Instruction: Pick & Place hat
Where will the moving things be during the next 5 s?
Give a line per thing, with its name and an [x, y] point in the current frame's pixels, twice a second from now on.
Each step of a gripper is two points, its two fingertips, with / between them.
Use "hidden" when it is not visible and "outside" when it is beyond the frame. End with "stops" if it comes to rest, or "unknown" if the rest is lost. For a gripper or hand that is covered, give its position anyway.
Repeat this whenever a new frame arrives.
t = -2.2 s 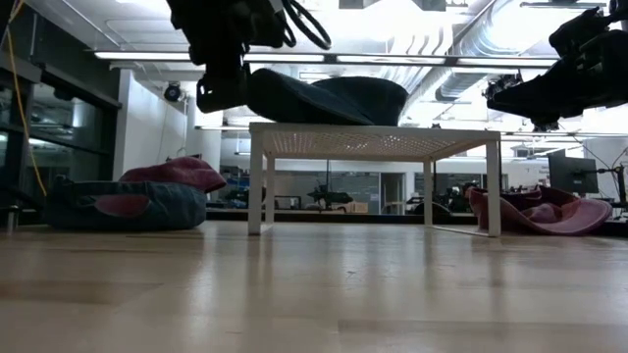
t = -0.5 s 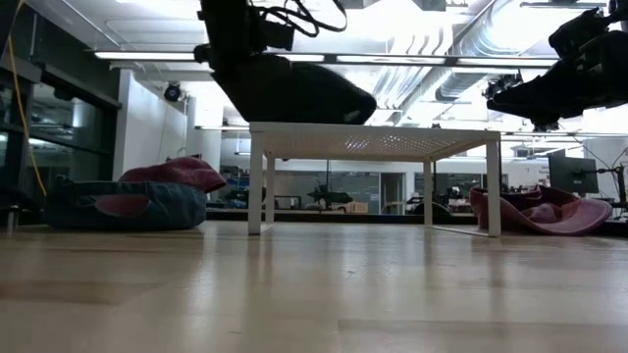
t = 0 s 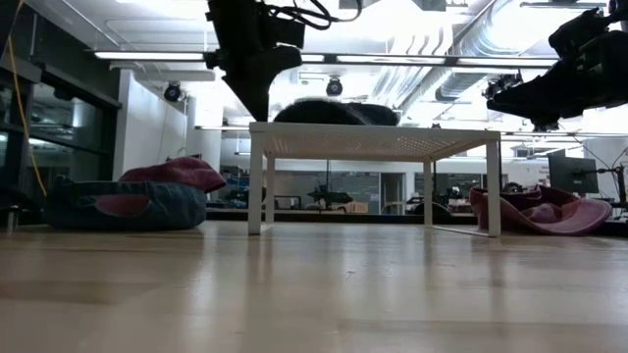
robot's left gripper: [261, 119]/[262, 119] [251, 116]/[251, 116] [232, 64]/[232, 64] outside outside [379, 15]/[379, 15] [392, 51]/[392, 51] [379, 39]/[379, 39] [336, 23]/[336, 22] [358, 51]/[358, 51] [359, 48]/[359, 48]

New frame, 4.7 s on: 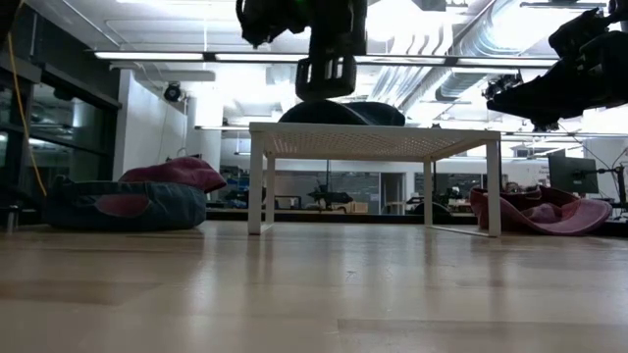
robot's left gripper: [358, 49]/[358, 49] [357, 47]/[357, 46] [353, 37]/[354, 34] [341, 79]/[355, 57] [313, 83]/[326, 60] [305, 87]/[320, 63] [299, 99]/[314, 79] [316, 92]/[317, 90] [317, 91]/[317, 91] [332, 80]/[334, 77] [328, 91]/[345, 74]

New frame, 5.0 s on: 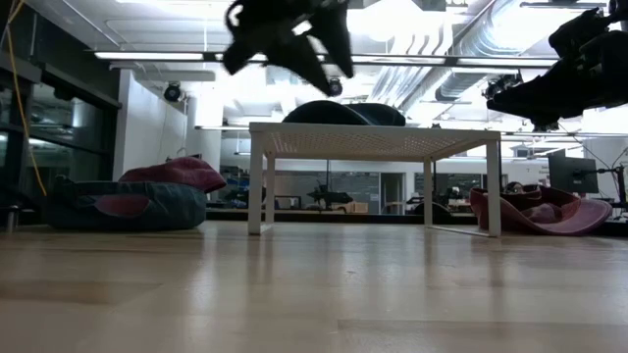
black baseball cap: [342, 119] [342, 119] [344, 119] [345, 119] [342, 119] [333, 112] [326, 107] [324, 114] stops
robot's left gripper: [328, 91]/[345, 74] [306, 99]/[321, 81] [305, 108]/[319, 90] [319, 112]/[330, 95] [322, 103]/[323, 102] [318, 77]/[318, 77] [321, 70]/[321, 70] [312, 87]/[312, 87] [314, 93]/[314, 93] [313, 95]/[314, 94] [314, 100]/[318, 94]

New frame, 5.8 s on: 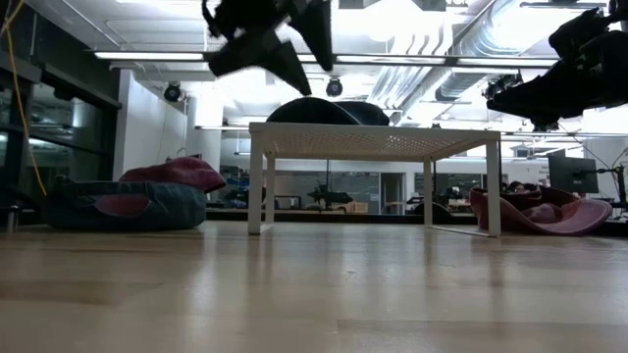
robot's left gripper: [306, 91]/[324, 68] [269, 29]/[284, 10] [224, 31]/[242, 14] [202, 49]/[228, 35] [206, 36]/[231, 34] [182, 83]/[197, 93] [169, 95]/[180, 100] [130, 122]/[133, 127] [138, 112]/[133, 105] [84, 129]/[58, 112] [97, 169]/[74, 171]

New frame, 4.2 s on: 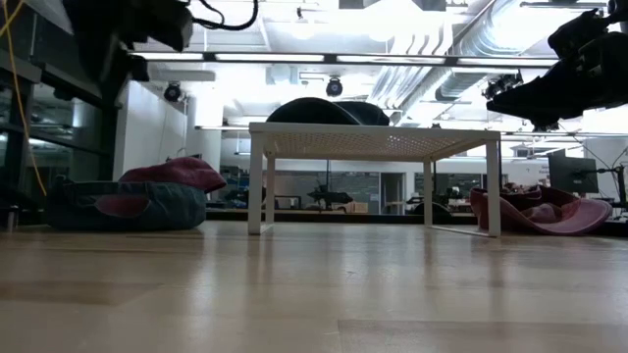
blue denim cap: [126, 205] [126, 205] [126, 205] [119, 206] [105, 193] [130, 131] [182, 49] [155, 36] [155, 30] [196, 26] [227, 35]
maroon baseball cap: [161, 186] [161, 186] [161, 186] [156, 186] [147, 184] [171, 126] [218, 31] [157, 109] [108, 172] [108, 193] [108, 199]
robot's left gripper: [110, 102]/[99, 80] [86, 150]/[60, 141] [97, 180]/[74, 183] [80, 187]/[68, 188] [64, 156]/[64, 156] outside outside outside outside outside outside

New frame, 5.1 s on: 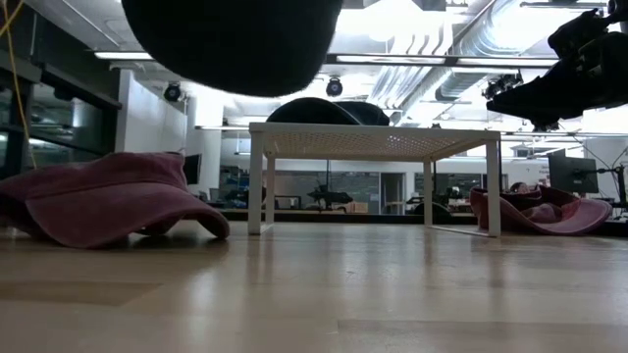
blue denim cap: [234, 37] [220, 54] [224, 31] [317, 32] [245, 16] [243, 9] [270, 7] [297, 5] hidden hidden hidden
robot's right gripper: [495, 100]/[489, 105] [495, 100]/[489, 105] [495, 100]/[489, 105] [495, 100]/[489, 105] [495, 100]/[489, 105] [494, 97]/[488, 103] [497, 36]/[489, 56] outside/[481, 17] outside outside outside

